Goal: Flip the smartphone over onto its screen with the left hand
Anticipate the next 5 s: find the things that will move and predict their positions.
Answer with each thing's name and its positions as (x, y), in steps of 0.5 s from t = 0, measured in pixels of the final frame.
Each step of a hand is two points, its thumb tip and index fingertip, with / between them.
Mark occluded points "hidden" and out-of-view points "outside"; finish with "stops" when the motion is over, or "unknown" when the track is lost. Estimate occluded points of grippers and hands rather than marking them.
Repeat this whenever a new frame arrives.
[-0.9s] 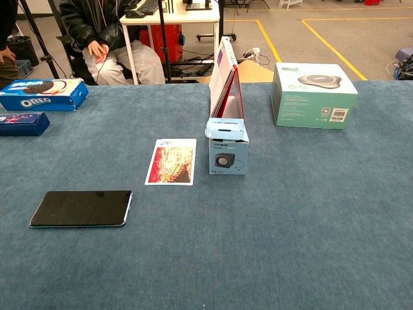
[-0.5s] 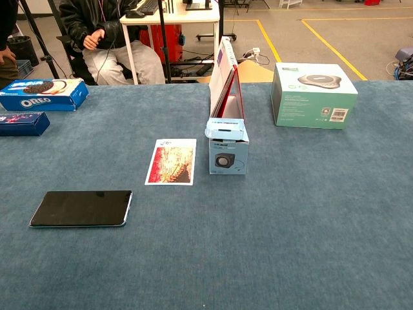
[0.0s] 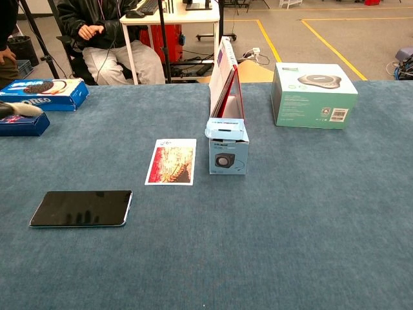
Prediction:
light blue smartphone: (83, 209) (83, 209) (83, 209) (83, 209) (83, 209) (84, 207) (113, 185) (139, 158) (133, 168) (122, 188) (122, 222)
five-fingered robot hand: (0, 178)/(42, 112) (87, 227)/(128, 162) (101, 230)/(138, 174) (100, 230)/(135, 177) (101, 231)/(131, 181) (101, 229)/(128, 185) (128, 201)/(147, 152) (141, 156)/(148, 106) (123, 150)/(135, 116) (113, 170)/(126, 134) (85, 161)/(92, 107)

